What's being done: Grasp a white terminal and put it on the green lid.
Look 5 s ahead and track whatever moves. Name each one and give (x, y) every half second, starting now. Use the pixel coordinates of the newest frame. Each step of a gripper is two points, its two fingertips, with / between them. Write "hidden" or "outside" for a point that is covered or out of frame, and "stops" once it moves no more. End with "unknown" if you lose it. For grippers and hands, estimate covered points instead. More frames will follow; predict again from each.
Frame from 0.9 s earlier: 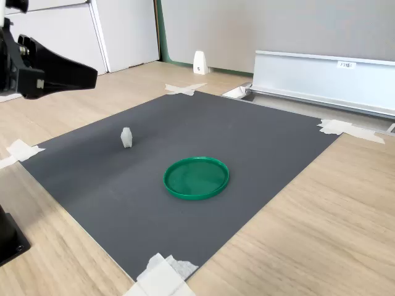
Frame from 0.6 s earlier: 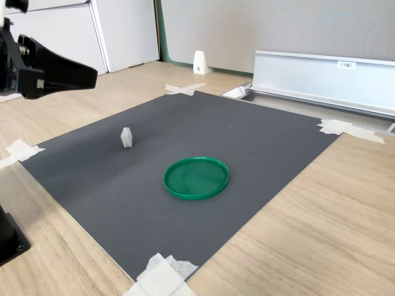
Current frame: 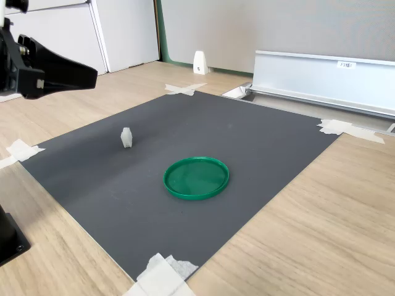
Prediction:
black robot gripper: (96, 81)/(96, 78) (96, 81)/(96, 78) (95, 57)/(96, 54) (88, 53)/(93, 51) (75, 66)/(89, 62) (78, 69)/(119, 61) (86, 72)/(129, 66) (94, 114)/(136, 108) (102, 137)/(143, 132) (109, 143)/(139, 139) (116, 146)/(133, 143)

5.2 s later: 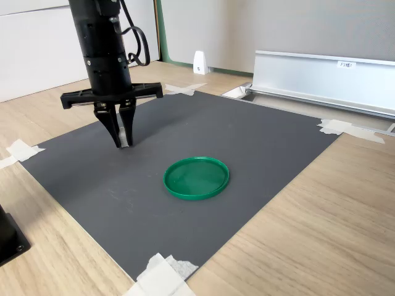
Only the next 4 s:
white terminal block: (123, 137) (131, 79) (172, 78) (187, 146) (189, 171) stops
black robot gripper: (118, 147)/(131, 145) (126, 91)/(140, 89) (167, 92)/(183, 89) (181, 160)/(197, 158) (183, 185)/(197, 184) (176, 173)/(220, 172) (182, 56)/(214, 43) outside (94, 7)/(95, 4)

